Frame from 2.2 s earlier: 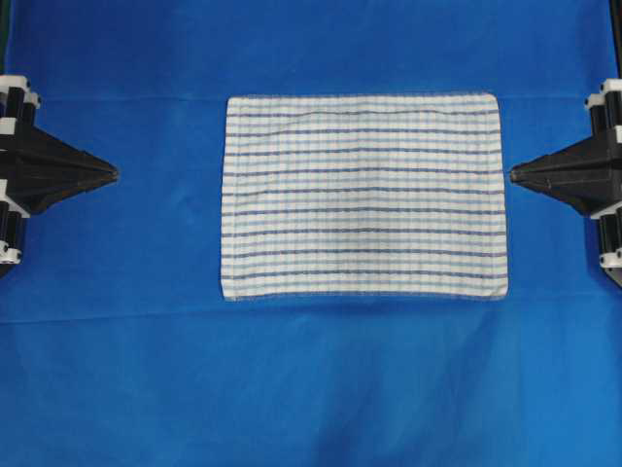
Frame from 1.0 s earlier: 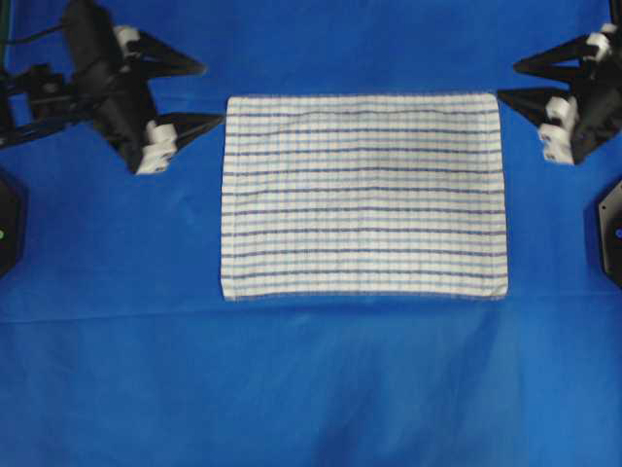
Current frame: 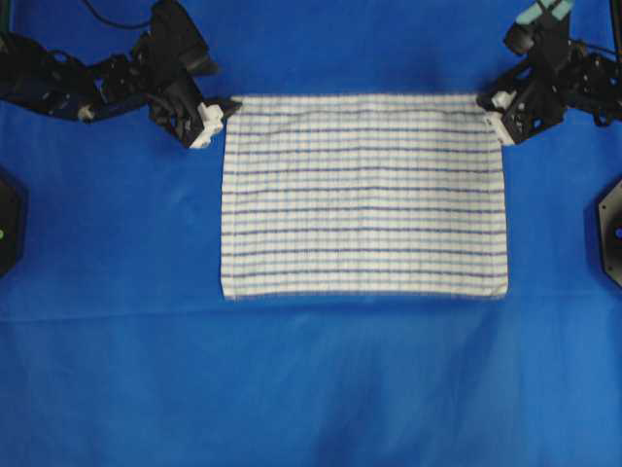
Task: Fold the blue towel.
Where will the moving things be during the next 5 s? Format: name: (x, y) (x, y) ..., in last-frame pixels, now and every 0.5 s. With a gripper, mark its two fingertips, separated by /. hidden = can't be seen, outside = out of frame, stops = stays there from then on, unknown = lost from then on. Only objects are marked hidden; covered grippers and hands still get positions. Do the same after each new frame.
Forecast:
blue-striped white towel: (363, 197) (363, 194) (364, 191) (364, 196) (364, 217) (363, 235) (363, 241) stops
robot's left gripper: (219, 65)/(245, 109) (230, 98)/(233, 103) (230, 91)/(232, 96) (235, 82)/(238, 87) (239, 160)/(240, 167) (230, 236)/(230, 242) (229, 264)/(229, 271) (230, 264)/(230, 271) (232, 231)/(232, 284) (230, 183)/(235, 242) (233, 172)/(241, 228)
robot's right gripper: (475, 110)/(507, 79) (484, 100)/(495, 88) (487, 91)/(499, 80) (498, 92)/(510, 80) (491, 165)/(500, 152) (495, 245)/(500, 228) (500, 275)/(504, 258) (500, 280)/(503, 263) (482, 297)/(491, 247) (484, 236)/(500, 186) (486, 215)/(507, 169)

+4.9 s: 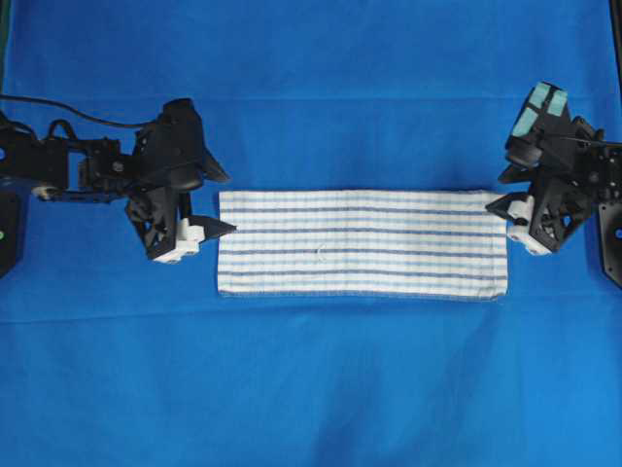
blue-striped white towel: (363, 244) (363, 244) (362, 241) (363, 228) (367, 199) (378, 188) (389, 183) (407, 179) (438, 183) (443, 188) (401, 200)
robot's left gripper: (231, 174)/(238, 231) (234, 169)/(245, 221) (232, 198)/(234, 205) (231, 192)/(231, 197) (232, 179)/(232, 184) (244, 196)/(245, 202) (317, 266)/(316, 272) (425, 309)/(424, 315) (482, 306)/(481, 312) (463, 305)/(463, 311) (376, 292)/(376, 298)
robot's right gripper: (487, 219)/(507, 172) (481, 214)/(503, 171) (487, 200)/(494, 186) (486, 184)/(493, 170) (507, 165)/(514, 150) (502, 163)/(510, 148) (463, 85)/(473, 70) (419, 43)/(430, 28) (437, 35)/(448, 20) (430, 48)/(441, 34) (357, 71)/(366, 56)

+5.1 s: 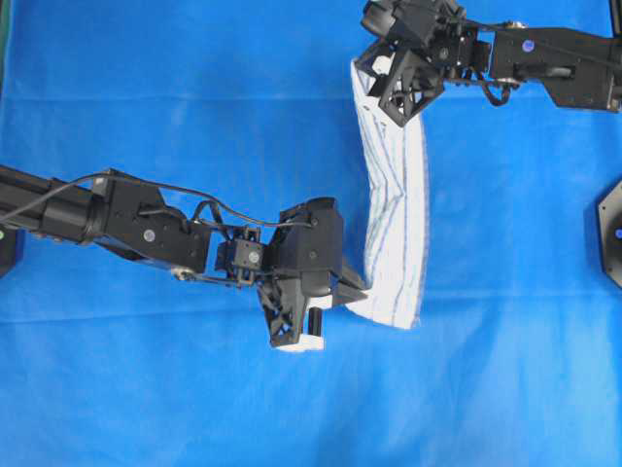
blue-striped white towel: (394, 202) (393, 202) (377, 195) (371, 197) (371, 197) (371, 197) (371, 197) (371, 196) (371, 196) (372, 192) (373, 176)
robot's left gripper: (372, 292)/(372, 297) (372, 284)/(370, 325) (329, 288)/(324, 345) (265, 257)/(262, 315) (267, 138)/(278, 191) (285, 115)/(299, 166) (310, 53)/(331, 96) (317, 41)/(340, 80) (328, 63)/(331, 68) (330, 60)/(333, 64) (339, 31)/(341, 36)
robot's right gripper: (356, 71)/(364, 57) (348, 76)/(359, 56) (343, 85)/(371, 39) (409, 100)/(437, 53) (441, 183)/(456, 128) (436, 147)/(459, 97) (407, 88)/(436, 47) (395, 90)/(423, 53) (403, 77)/(413, 64) (403, 74)/(414, 60) (414, 47)/(426, 32)

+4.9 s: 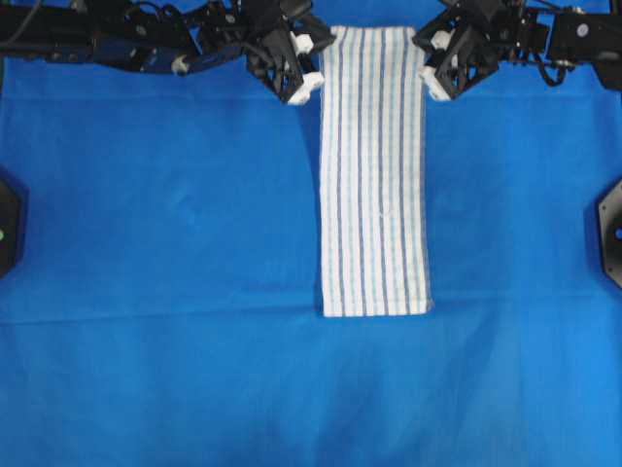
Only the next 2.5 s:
blue-striped white towel: (373, 172) (373, 190) (373, 214) (372, 238) (372, 245) (372, 245)
robot's left gripper: (339, 31)/(342, 36) (343, 71)/(345, 76) (332, 200)/(332, 206) (326, 269)/(325, 274) (328, 281)/(328, 287) (331, 264)/(328, 307)
robot's right gripper: (413, 47)/(425, 33) (418, 84)/(429, 69) (423, 193)/(429, 175) (429, 256)/(433, 237) (427, 271)/(429, 251) (423, 281)/(429, 243)

